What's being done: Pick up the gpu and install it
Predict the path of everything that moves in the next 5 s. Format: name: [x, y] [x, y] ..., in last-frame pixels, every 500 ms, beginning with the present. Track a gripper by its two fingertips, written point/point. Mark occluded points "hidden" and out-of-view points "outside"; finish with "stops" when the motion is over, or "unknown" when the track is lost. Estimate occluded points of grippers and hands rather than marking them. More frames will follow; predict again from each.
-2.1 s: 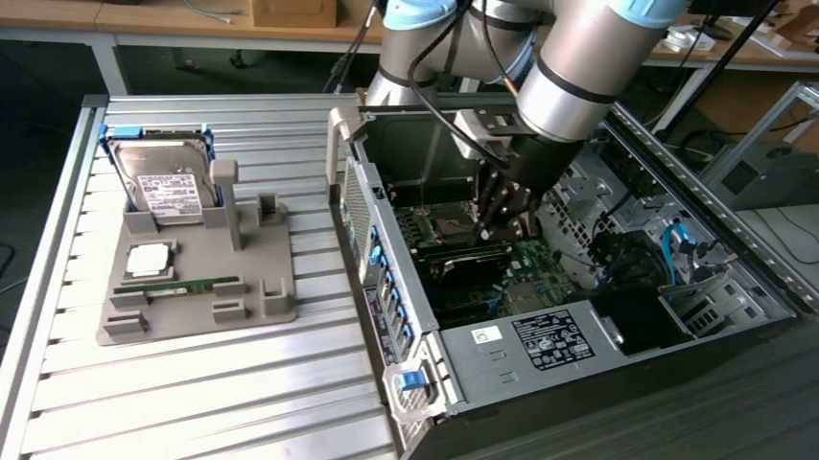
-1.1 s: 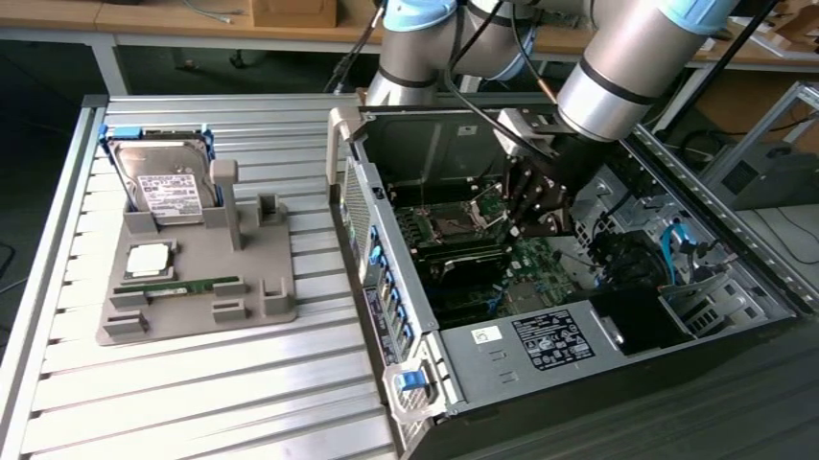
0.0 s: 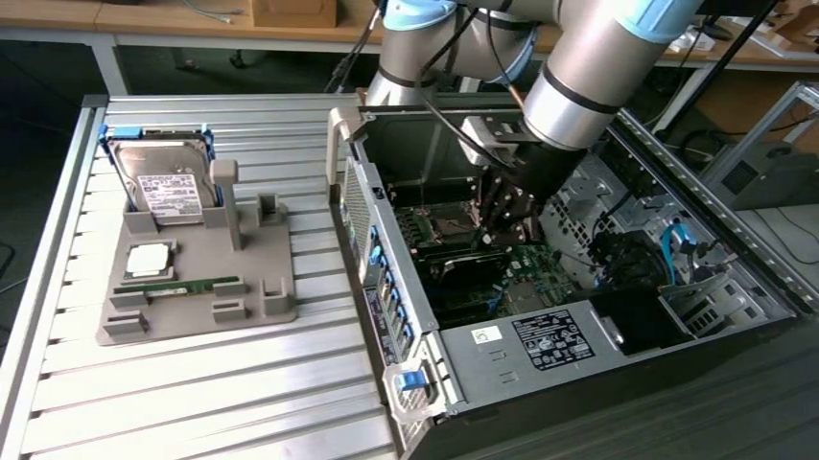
gripper: [503, 223]/[503, 223] [478, 229]/[479, 229] [471, 232]/[471, 233] [469, 235]/[469, 235] [468, 239]/[468, 239] stops

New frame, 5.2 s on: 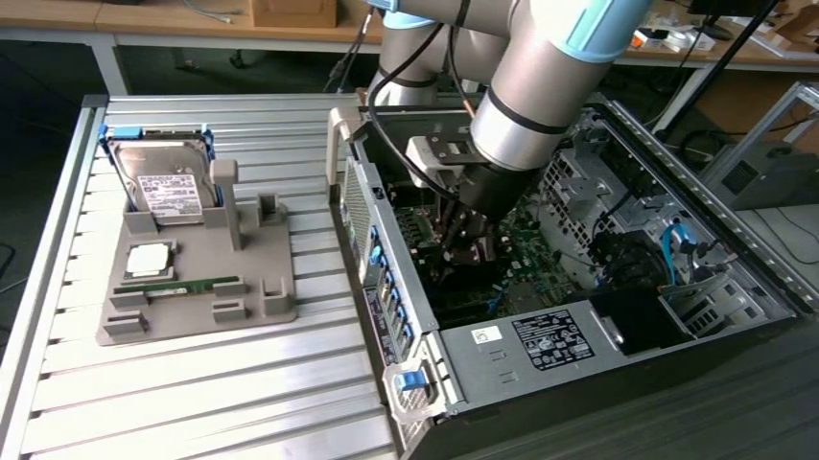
gripper: [463, 242]/[463, 242] [468, 241]/[468, 241] [479, 239]/[479, 240] [491, 237]/[491, 238] [502, 235]/[502, 236] [514, 233]/[514, 234] [522, 233]/[522, 233] [524, 233]/[524, 233] [527, 229]/[527, 229] [534, 220]/[535, 220] [548, 217]/[548, 217]

